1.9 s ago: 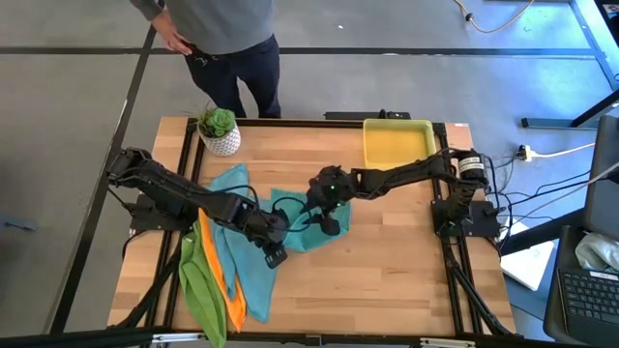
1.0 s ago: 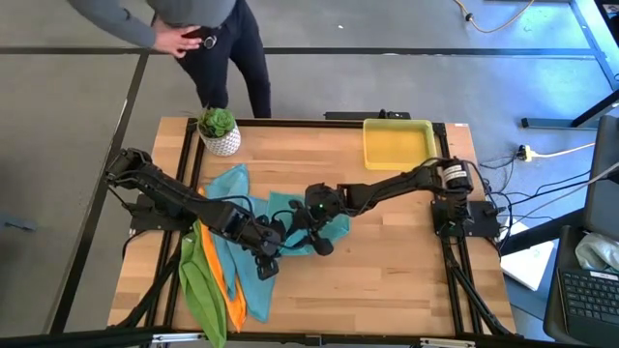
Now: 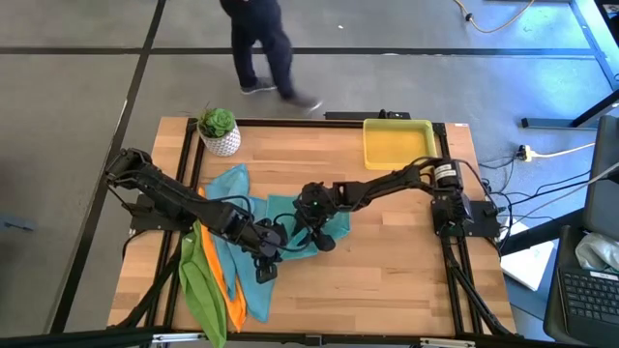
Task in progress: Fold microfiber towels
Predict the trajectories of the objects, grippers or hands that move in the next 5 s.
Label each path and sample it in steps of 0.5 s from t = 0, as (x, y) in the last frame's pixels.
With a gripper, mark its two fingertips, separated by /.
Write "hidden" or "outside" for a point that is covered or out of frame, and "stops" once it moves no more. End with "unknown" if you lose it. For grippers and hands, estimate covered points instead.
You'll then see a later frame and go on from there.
robot's right gripper: (298, 246)/(293, 237) (302, 235)/(297, 225) (300, 244)/(293, 235) (296, 241)/(290, 231) (297, 244)/(293, 236) (297, 233)/(296, 231) (315, 221)/(314, 215) (303, 224)/(300, 215) (306, 225)/(305, 220) (313, 225)/(313, 224) (340, 226)/(340, 226)

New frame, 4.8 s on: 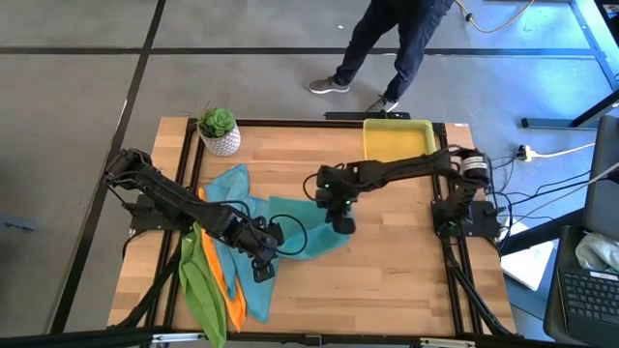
robot's left gripper: (276, 256)/(276, 256) (277, 251)/(277, 251) (276, 243)/(276, 243) (280, 228)/(280, 228) (281, 221)/(281, 221) (280, 214)/(280, 214) (280, 205)/(280, 205) (279, 203)/(279, 204) (272, 195)/(272, 200) (272, 183)/(273, 188) (275, 209)/(275, 214)
robot's right gripper: (328, 223)/(328, 223) (354, 236)/(354, 236) (355, 238)/(355, 238) (353, 222)/(353, 222) (354, 209)/(354, 208) (350, 203)/(350, 202) (349, 200)/(349, 200) (349, 197)/(349, 197) (353, 200)/(354, 198) (343, 198)/(343, 195) (333, 223)/(333, 221)

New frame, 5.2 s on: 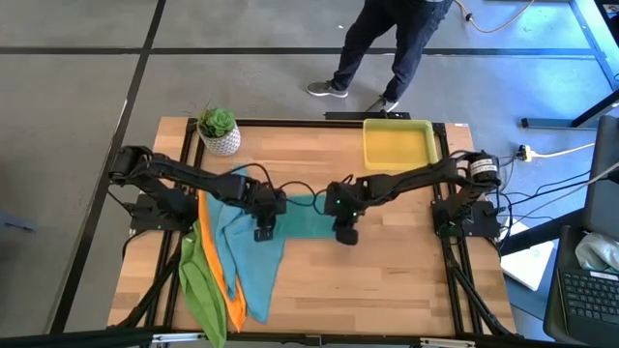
teal microfiber towel: (309, 216) (309, 217) (324, 220) (340, 222) (346, 222) (346, 222) (346, 222) (346, 222) (346, 222) (337, 219) (330, 217)
robot's left gripper: (275, 217)/(275, 222) (264, 227)/(265, 232) (263, 228)/(264, 232) (249, 231)/(250, 235) (226, 230)/(227, 235) (240, 228)/(241, 232) (255, 221)/(256, 225) (303, 218)/(304, 223) (309, 229)/(310, 233) (308, 246)/(309, 251) (312, 252)/(313, 255)
robot's right gripper: (334, 231)/(334, 229) (343, 235)/(343, 232) (362, 234)/(362, 232) (375, 232)/(376, 230) (379, 232)/(379, 230) (376, 227)/(376, 225) (365, 226)/(366, 224) (364, 231)/(365, 229) (372, 228)/(374, 226) (363, 216)/(364, 214) (356, 205)/(356, 203)

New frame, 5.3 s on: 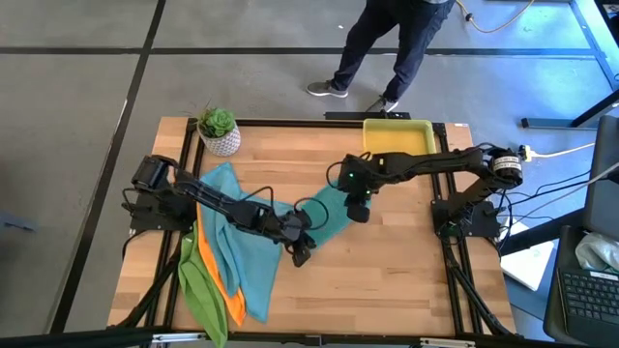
robot's left gripper: (314, 241)/(315, 245) (303, 233)/(304, 234) (309, 248)/(309, 248) (311, 262)/(311, 262) (302, 233)/(302, 233) (284, 217)/(284, 217) (280, 219)/(280, 219) (279, 224)/(279, 224) (278, 226)/(278, 227) (271, 246)/(271, 246) (273, 261)/(273, 269)
robot's right gripper: (344, 207)/(345, 205) (346, 216)/(347, 214) (351, 208)/(352, 206) (348, 229)/(348, 229) (335, 259)/(332, 250) (321, 265)/(317, 254) (323, 264)/(319, 253) (320, 263)/(319, 257) (319, 260)/(319, 260) stops

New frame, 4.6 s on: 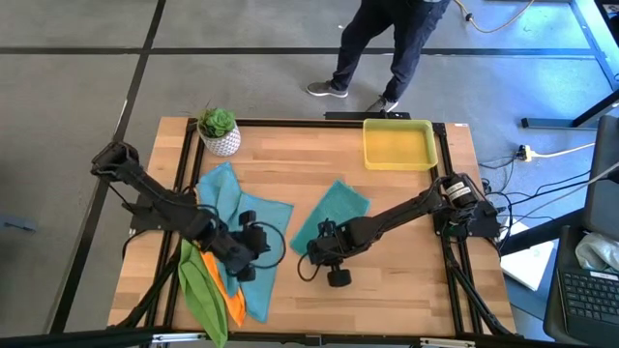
teal microfiber towel: (330, 222) (330, 224) (331, 224) (331, 224) (331, 224) (331, 224) (331, 225) (329, 232) (326, 238) (324, 234) (320, 230)
robot's left gripper: (269, 248)/(269, 250) (276, 262)/(276, 270) (293, 260)/(292, 271) (299, 253)/(299, 264) (302, 241)/(303, 251) (302, 239)/(304, 249) (303, 246)/(303, 248) (303, 258)/(303, 258) (307, 259)/(307, 259) (307, 241)/(307, 241) (300, 231)/(300, 231)
robot's right gripper: (323, 259)/(323, 259) (323, 257)/(323, 256) (323, 252)/(322, 251) (323, 251)/(323, 250) (323, 250)/(323, 250) (323, 250)/(323, 250) (325, 248)/(325, 248) (335, 256)/(334, 256) (346, 255)/(346, 255) (343, 227)/(343, 226) (333, 215)/(333, 215)

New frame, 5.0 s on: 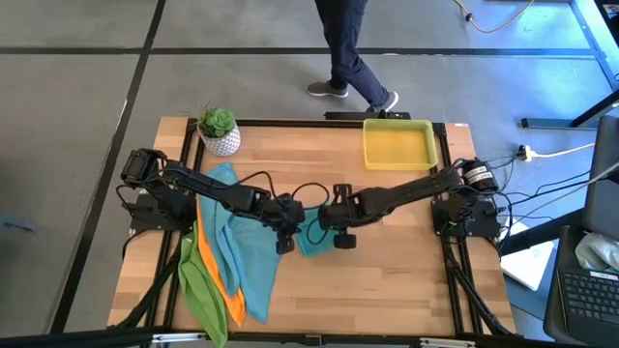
robot's left gripper: (300, 231)/(300, 231) (299, 218)/(299, 218) (299, 214)/(300, 219) (300, 220)/(301, 226) (295, 222)/(297, 228) (284, 224)/(286, 230) (281, 238)/(283, 244) (281, 238)/(283, 244) (281, 234)/(283, 240) (283, 224)/(285, 229) (283, 227)/(285, 232)
robot's right gripper: (333, 215)/(333, 215) (334, 213)/(334, 212) (336, 214)/(337, 210) (340, 207)/(341, 198) (334, 231)/(337, 224) (336, 234)/(343, 226) (336, 211)/(344, 205) (333, 213)/(341, 208) (327, 215)/(333, 210) (325, 212)/(329, 209) (326, 209)/(326, 208)

